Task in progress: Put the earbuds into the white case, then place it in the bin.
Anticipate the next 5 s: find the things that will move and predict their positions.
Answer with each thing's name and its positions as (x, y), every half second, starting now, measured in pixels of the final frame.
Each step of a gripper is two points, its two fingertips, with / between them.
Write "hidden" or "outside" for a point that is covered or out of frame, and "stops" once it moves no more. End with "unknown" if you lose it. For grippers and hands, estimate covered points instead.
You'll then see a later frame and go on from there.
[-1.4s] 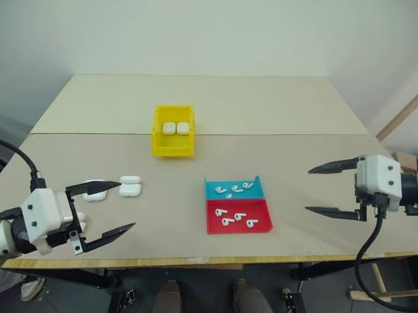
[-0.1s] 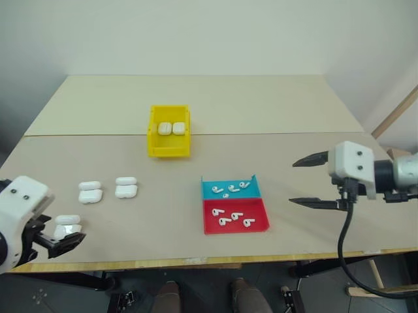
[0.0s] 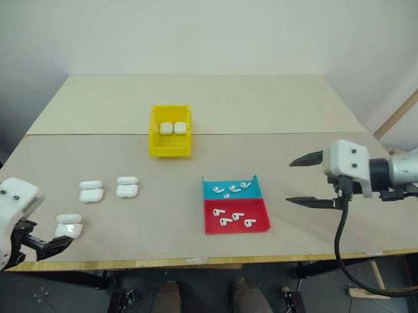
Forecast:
left gripper: (37, 224)/(73, 239) (42, 222)/(75, 236) (47, 221)/(77, 234) (52, 221)/(80, 234) (57, 223)/(86, 234) (60, 220)/(89, 229) (62, 219)/(92, 228) (62, 221)/(91, 230) (61, 223)/(91, 232) (61, 224)/(91, 235) (62, 221)/(92, 230)
right gripper: (289, 166)/(285, 199) (289, 172)/(285, 205) (290, 179)/(284, 212) (290, 183)/(284, 216) (290, 183)/(285, 217) (293, 184)/(287, 217) (293, 185)/(287, 218) (294, 185)/(286, 217) (294, 185)/(286, 217) (294, 186)/(286, 218) (294, 188)/(286, 219)

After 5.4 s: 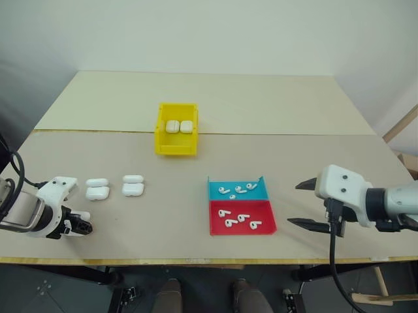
white earbud charging case: (76, 223) (88, 197) (118, 174) (160, 169) (174, 180) (179, 183) (183, 183) (184, 182) (184, 183) stops
left gripper: (67, 220)/(92, 229) (77, 194)/(104, 205) (109, 171)/(134, 184) (154, 163)/(177, 182) (168, 171)/(189, 197) (175, 173)/(193, 200) (178, 172)/(196, 200) (179, 172)/(197, 199) (179, 173)/(196, 200) stops
right gripper: (295, 188)/(287, 219) (294, 184)/(286, 216) (291, 177)/(285, 210) (279, 178)/(278, 213) (255, 195)/(261, 232) (249, 204)/(256, 234) (249, 209)/(255, 233) (251, 212)/(255, 233) (251, 215)/(255, 231) (250, 216)/(254, 230) (250, 218)/(253, 229)

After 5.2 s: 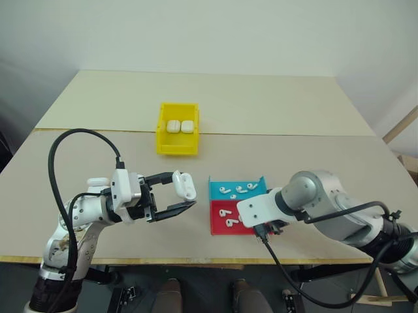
white earbud charging case: (185, 186) (184, 187) (184, 187) (184, 184) (185, 178) (203, 196) (209, 196) stops
white earbud: hidden hidden hidden (253, 202) (254, 123) (244, 136) (224, 158) (210, 175) (210, 179) (210, 183) (210, 186)
left gripper: (181, 175)/(197, 202) (181, 176)/(196, 203) (181, 176)/(195, 203) (180, 173)/(197, 200) (182, 167)/(201, 199) (202, 181)/(217, 217) (208, 180)/(223, 217) stops
right gripper: (250, 218)/(253, 228) (251, 220)/(253, 228) (251, 220)/(252, 227) (252, 198)/(253, 206) (251, 117)/(244, 128) (241, 129)/(237, 141) (220, 150)/(219, 163) (206, 168)/(204, 181) (206, 169)/(204, 186) (206, 171)/(204, 190) (209, 167)/(206, 191)

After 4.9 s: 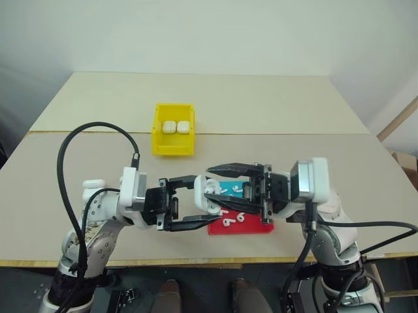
white earbud charging case: (208, 194) (204, 193) (200, 192) (179, 190) (162, 214) (167, 215) (170, 215) stops
white earbud: (210, 186) (207, 185) (204, 184) (184, 182) (167, 206) (172, 207) (174, 206) stops
left gripper: (206, 179)/(221, 217) (203, 178)/(218, 215) (199, 177)/(214, 214) (178, 176)/(192, 210) (163, 200)/(174, 234) (168, 202)/(179, 235) (170, 201)/(182, 233) stops
right gripper: (206, 170)/(204, 194) (219, 155)/(216, 178) (232, 140)/(227, 162) (240, 151)/(234, 168) (235, 163)/(234, 178) (236, 178)/(235, 188) (235, 180)/(234, 190) (235, 183)/(234, 194) stops

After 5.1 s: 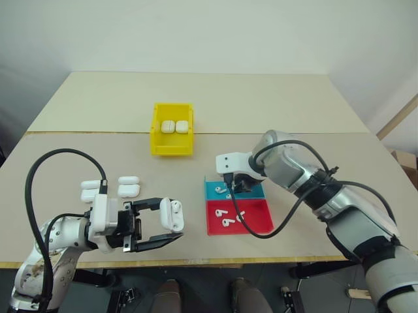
white earbud charging case: (172, 215) (172, 215) (172, 215) (174, 206) (197, 199) (204, 195) (204, 195) (205, 198) stops
white earbud: (176, 207) (176, 207) (176, 207) (178, 198) (202, 190) (210, 186) (209, 187) (210, 188) stops
white earbud: hidden hidden hidden (240, 132) (236, 144) (234, 178) (216, 195) (210, 198) (209, 202) stops
left gripper: (172, 202)/(184, 233) (172, 202)/(184, 233) (172, 202)/(184, 233) (173, 192)/(187, 226) (196, 184)/(210, 220) (204, 181)/(218, 216) (204, 181)/(217, 217) (204, 183)/(217, 220) stops
right gripper: (234, 186)/(234, 193) (233, 186)/(233, 192) (233, 185)/(233, 192) (240, 129)/(237, 136) (236, 139)/(230, 151) (231, 171)/(228, 186) (214, 188)/(212, 203) (207, 191)/(206, 207) (206, 195)/(205, 210) stops

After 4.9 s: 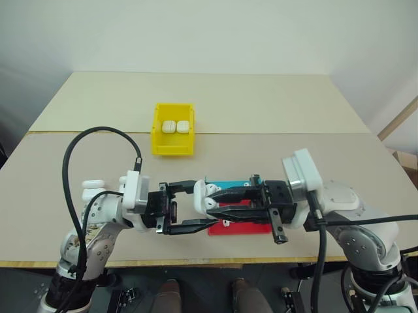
right gripper: (207, 196)/(206, 211) (207, 196)/(206, 218) (207, 196)/(207, 222) (233, 153)/(231, 177) (208, 159)/(208, 164) (197, 176)/(197, 181) (191, 185)/(193, 189) (202, 182)/(204, 186) (202, 172)/(204, 176) (188, 179)/(190, 182) (194, 182)/(196, 186)

